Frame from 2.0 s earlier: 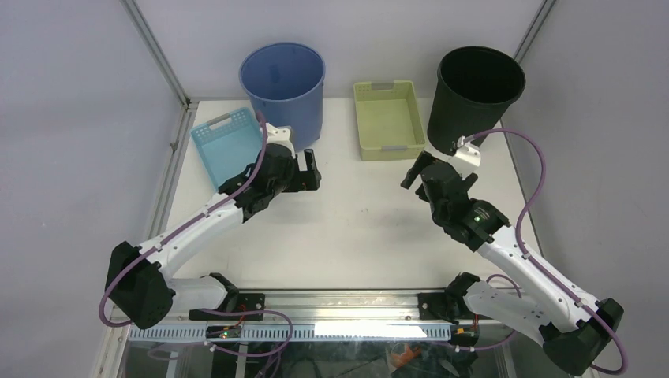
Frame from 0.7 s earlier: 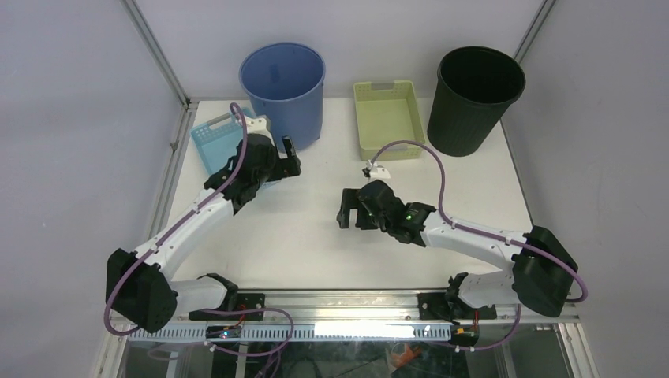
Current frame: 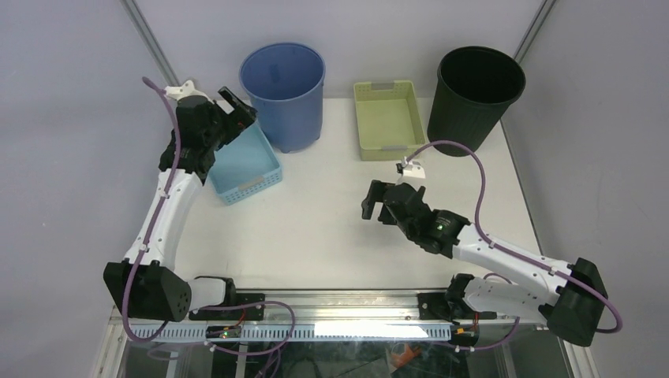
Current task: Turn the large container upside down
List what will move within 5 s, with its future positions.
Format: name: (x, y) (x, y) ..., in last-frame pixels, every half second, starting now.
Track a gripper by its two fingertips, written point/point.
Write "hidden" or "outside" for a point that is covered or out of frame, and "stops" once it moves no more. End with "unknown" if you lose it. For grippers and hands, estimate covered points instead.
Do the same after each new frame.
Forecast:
large blue bucket: (285, 97) (285, 97) (290, 101) (310, 125) (312, 150) (318, 151) (318, 128) (321, 109) (335, 125) (343, 149) (351, 174)
robot's left gripper: (231, 130)/(254, 111) (237, 116)/(253, 93) (251, 103)/(258, 94) (265, 115)/(266, 115) (268, 132)/(269, 132) (276, 132)/(277, 131) (278, 121)/(279, 121) (271, 91)/(272, 91) (299, 105)/(300, 105) (303, 116)/(305, 116) (296, 115)/(328, 116)
robot's right gripper: (363, 202)/(393, 205) (367, 203)/(397, 206) (366, 202)/(396, 207) (373, 193)/(404, 198) (368, 110)/(405, 118) (356, 137)/(392, 139) (365, 140)/(401, 143) (385, 119)/(417, 130) (314, 171)/(343, 152) (322, 185)/(338, 162) (324, 183)/(324, 182)

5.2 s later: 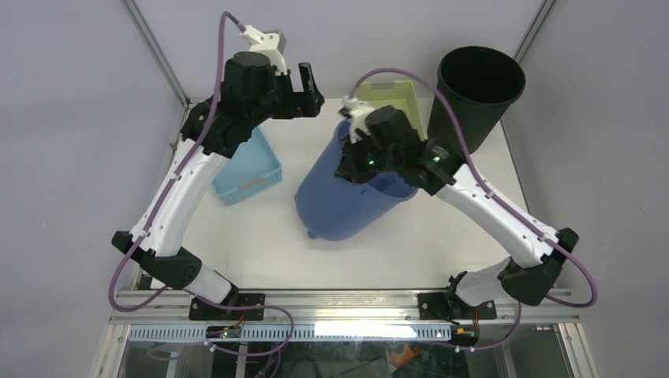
large blue bucket: (353, 183) (345, 178) (348, 186) (351, 193) (351, 200) (351, 208) (350, 216) (352, 221) (351, 221) (348, 222) (340, 220)
robot's left gripper: (287, 99)/(322, 98) (230, 76)/(267, 71) (251, 139)/(282, 130) (257, 152)/(283, 141) (267, 147)/(291, 137) (278, 152)/(299, 143) (278, 150)/(300, 141) (278, 149)/(300, 140) (275, 145)/(298, 138) (270, 135)/(294, 134) (267, 132)/(292, 130)
robot's right gripper: (338, 171)/(339, 171) (360, 163)/(360, 164) (374, 175)/(374, 176) (397, 183)/(396, 184) (398, 181)/(398, 182) (397, 180)/(396, 181) (385, 198)/(384, 203) (379, 189)/(380, 205) (398, 181)/(417, 200) (396, 214)/(415, 227) (382, 245)/(393, 255)

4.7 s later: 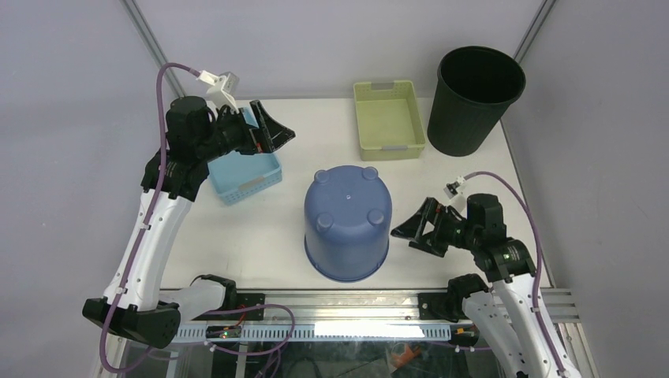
large blue bucket: (347, 222) (336, 219) (311, 209) (281, 196) (279, 195) (279, 195) (284, 193) (300, 180) (312, 161) (306, 141) (302, 129)
light blue perforated basket: (236, 155) (236, 155) (236, 155) (236, 155) (236, 155) (236, 155) (236, 155) (235, 153) (233, 150) (227, 145) (219, 143)
robot's left gripper: (268, 133)/(293, 132) (265, 132)/(290, 128) (250, 129)/(277, 117) (239, 127)/(267, 115) (229, 140)/(260, 127) (226, 137)/(257, 126) (216, 184)/(247, 171) (260, 188)/(282, 173) (262, 118)/(286, 105) (221, 141)/(252, 127) (225, 163)/(257, 150)
robot's right gripper: (392, 232)/(409, 243) (367, 244)/(377, 250) (316, 225)/(327, 230) (294, 267)/(305, 266) (304, 224)/(323, 221) (377, 166)/(407, 168) (385, 164)/(415, 168) (389, 169)/(418, 174) (362, 191)/(386, 189) (299, 174)/(325, 179) (296, 166)/(321, 174)

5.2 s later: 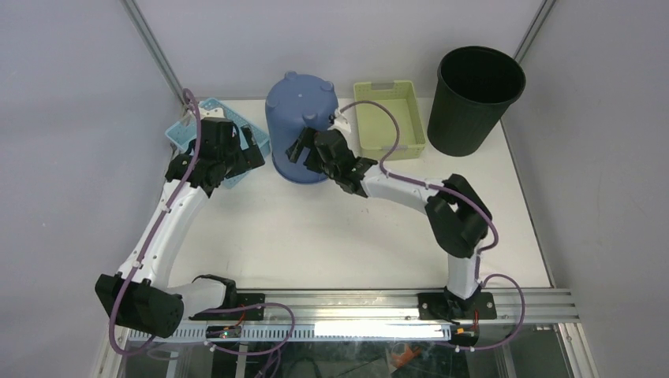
large blue bucket: (301, 127) (300, 107) (300, 101) stops
light blue perforated basket: (216, 143) (216, 143) (218, 149) (227, 176) (230, 183) (227, 183) (237, 180) (295, 172) (361, 184) (372, 210) (367, 207)
robot's left gripper: (227, 170)/(258, 158) (223, 168)/(248, 152) (229, 163)/(255, 151) (239, 206)/(266, 195) (246, 167)/(270, 149) (257, 172)/(266, 165) (261, 176)/(263, 174) (296, 171)/(297, 170) (363, 183)/(363, 182) (364, 200)/(364, 199) (344, 195)/(344, 194)
robot's right gripper: (289, 149)/(313, 158) (313, 145)/(335, 156) (352, 189)/(377, 195) (375, 187)/(403, 194) (378, 187)/(406, 194) (384, 187)/(412, 195) (384, 188)/(412, 195) (399, 172)/(431, 180) (431, 154)/(463, 167) (430, 160)/(462, 172) (404, 180)/(433, 189)

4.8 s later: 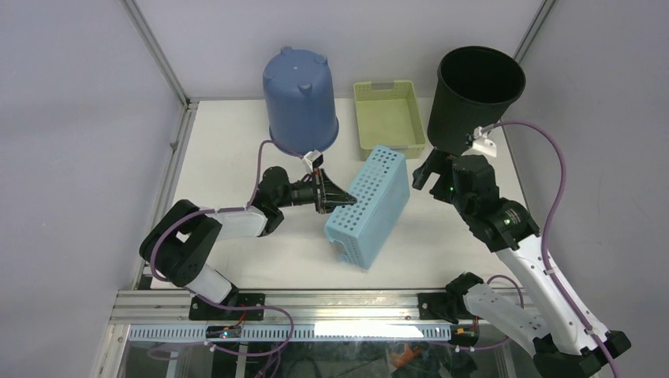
light blue perforated basket: (369, 207) (363, 208) (357, 209) (342, 209) (282, 203) (256, 198) (237, 194) stops
green perforated basket: (389, 120) (389, 120) (389, 120) (389, 120) (389, 120) (389, 120) (389, 120) (388, 120) (386, 125) (371, 147) (326, 193)
robot's left gripper: (356, 199)/(356, 198) (324, 191)/(330, 186) (291, 214)/(313, 203) (269, 167)/(296, 159) (256, 155)/(285, 147) (292, 206)/(321, 207) (270, 200)/(298, 194) (267, 168)/(296, 162) (263, 168)/(292, 161) (263, 167)/(292, 159) (251, 146)/(280, 135)
robot's right gripper: (416, 171)/(448, 182) (392, 178)/(421, 186) (382, 188)/(410, 195) (377, 210)/(401, 217) (289, 207)/(309, 208) (387, 159)/(415, 166) (432, 83)/(463, 91) (358, 138)/(382, 137) (359, 133)/(359, 133) (358, 147)/(358, 147) (331, 199)/(331, 199)

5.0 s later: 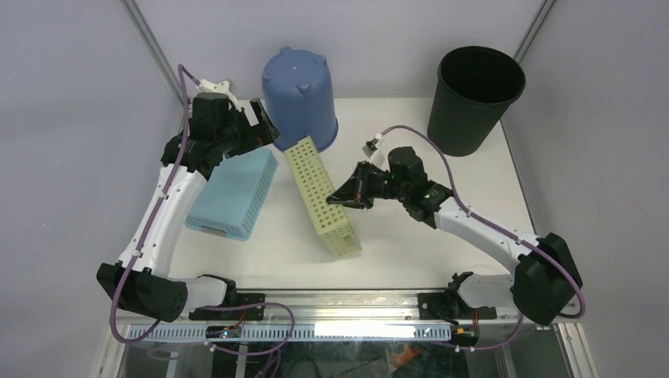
green perforated basket: (322, 196) (312, 206) (325, 204) (339, 203) (351, 202) (351, 202) (351, 202) (350, 202) (348, 203) (344, 206) (341, 208)
black bin: (475, 99) (475, 99) (475, 99) (475, 99) (475, 99) (475, 99) (470, 107) (448, 123) (422, 133) (408, 150) (409, 160)
robot's left gripper: (250, 144)/(279, 133) (243, 133)/(272, 122) (247, 136)/(276, 126) (256, 141)/(284, 132) (261, 149)/(288, 140) (261, 160)/(288, 151) (261, 162)/(288, 154) (263, 163)/(289, 155) (265, 164)/(291, 156) (314, 153)/(340, 152) (335, 141)/(360, 139)
robot's right gripper: (327, 199)/(327, 199) (324, 206)/(324, 206) (357, 203)/(357, 209) (376, 178)/(398, 190) (407, 127)/(442, 129) (435, 85)/(470, 77) (441, 95)/(454, 92) (426, 81)/(427, 81) (431, 92)/(431, 92) (445, 144)/(445, 144) (445, 161)/(453, 169)

